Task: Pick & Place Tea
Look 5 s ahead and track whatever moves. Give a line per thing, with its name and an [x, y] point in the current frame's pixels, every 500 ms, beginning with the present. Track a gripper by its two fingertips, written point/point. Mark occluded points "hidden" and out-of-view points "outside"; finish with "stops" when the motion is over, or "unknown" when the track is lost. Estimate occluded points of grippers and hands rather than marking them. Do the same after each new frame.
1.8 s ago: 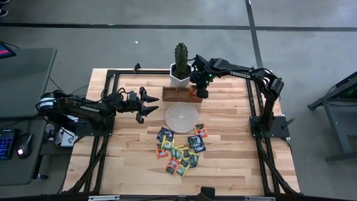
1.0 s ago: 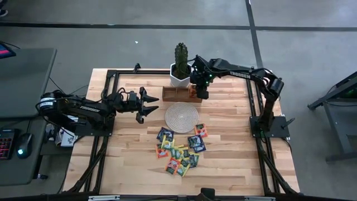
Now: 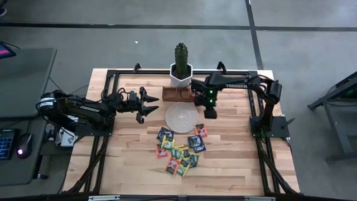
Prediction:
orange tea packet: [201, 131] [201, 131] [201, 131] [201, 131] [201, 131] [201, 131] [200, 131] [200, 128] [198, 117] [196, 100] [195, 88]
robot's right gripper: [207, 119]/[207, 114] [208, 128]/[207, 123] [202, 126]/[202, 121] [201, 127]/[201, 121] [202, 129]/[202, 123] [202, 130]/[202, 125] [201, 127]/[201, 126] [201, 125]/[201, 125] [201, 115]/[201, 115] [199, 96]/[199, 96] [199, 83]/[199, 83]

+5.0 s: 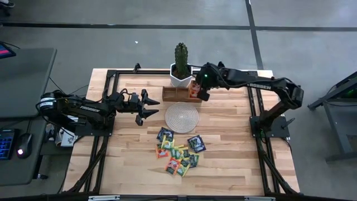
robot's left gripper: [160, 104]/[159, 110] [160, 104]/[159, 111] [160, 105]/[159, 111] [160, 105]/[159, 111] [160, 105]/[159, 111] [161, 119]/[159, 125] [160, 133]/[158, 139] [157, 141]/[157, 148] [162, 161]/[163, 168] [161, 172]/[162, 179] [161, 172]/[161, 179]
robot's right gripper: [199, 83]/[199, 83] [196, 86]/[196, 86] [197, 86]/[197, 86] [197, 90]/[197, 90] [197, 93]/[198, 88] [198, 96]/[199, 90] [195, 116]/[195, 111] [189, 141]/[188, 135] [184, 153]/[183, 152] [181, 162]/[181, 162] [177, 166]/[177, 166]

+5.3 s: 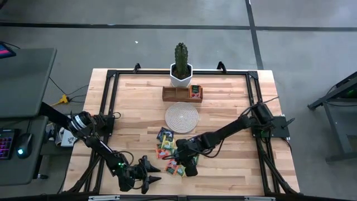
robot's left gripper: [160, 172]/[161, 179] [160, 172]/[161, 178] [163, 170]/[164, 176] [163, 171]/[164, 177] [161, 172]/[164, 176] [160, 174]/[164, 177] [161, 173]/[165, 176] [164, 171]/[167, 173] [165, 169]/[168, 171] [167, 169]/[167, 169] [167, 168]/[167, 168]
robot's right gripper: [177, 165]/[177, 165] [176, 162]/[176, 162] [176, 163]/[176, 163] [175, 165]/[175, 165] [174, 164]/[174, 164] [175, 169]/[175, 169] [173, 169]/[173, 169] [171, 167]/[171, 167] stops

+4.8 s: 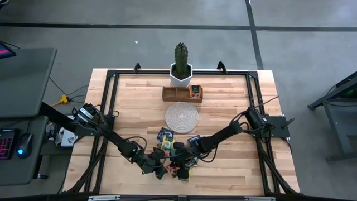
robot's left gripper: [167, 169]/[167, 169] [168, 166]/[168, 166] [166, 165]/[166, 165] [160, 165]/[160, 165] [162, 168]/[163, 168] [162, 167]/[165, 170] [161, 168]/[164, 172] [159, 170]/[163, 174] [159, 171]/[163, 175] [164, 174]/[168, 178] [165, 172]/[168, 175]

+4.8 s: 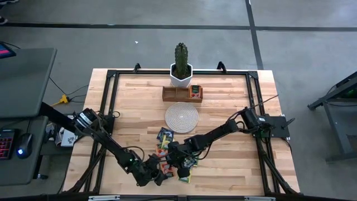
orange tea packet: [167, 170] [166, 170] [167, 169] [169, 168] [171, 166] [172, 165] [172, 164] [166, 152] [168, 135] [186, 116] [189, 110]
robot's left gripper: [165, 173]/[169, 176] [165, 172]/[166, 172] [165, 172]/[165, 172] [165, 171]/[165, 171] [168, 170]/[168, 170] [170, 167]/[170, 167] [170, 167]/[170, 167] [165, 155]/[167, 158] [152, 130]/[155, 136] [149, 125]/[152, 130] [166, 114]/[169, 119]
robot's right gripper: [170, 167]/[170, 167] [170, 167]/[170, 167] [170, 164]/[170, 164] [173, 167]/[172, 165] [173, 166]/[171, 158] [174, 165]/[173, 160] [174, 163]/[173, 163] [171, 153]/[171, 153] [169, 134]/[169, 134] [191, 115]/[191, 115] [191, 111]/[191, 110]

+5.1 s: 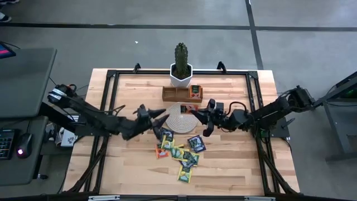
orange tea packet: [189, 109] [185, 101] [181, 93] [178, 89] [178, 87] [179, 86] [179, 86] [179, 85] [180, 86] [182, 88] [184, 90]
robot's left gripper: [166, 109]/[170, 114] [175, 107]/[177, 112] [175, 98]/[176, 103] [173, 91]/[173, 96] [176, 86]/[176, 91] [177, 87]/[177, 92] [177, 88]/[177, 90] [177, 89]/[177, 89] [177, 89]/[177, 89] [181, 97]/[181, 97] [188, 106]/[188, 106]
robot's right gripper: [191, 111]/[191, 111] [192, 106]/[192, 106] [186, 95]/[186, 95] [181, 89]/[181, 89] [181, 89]/[181, 89] [181, 88]/[181, 88] [182, 87]/[182, 87] [181, 87]/[182, 87] [181, 91]/[181, 87] [192, 90]/[193, 84] [206, 93]/[206, 87]

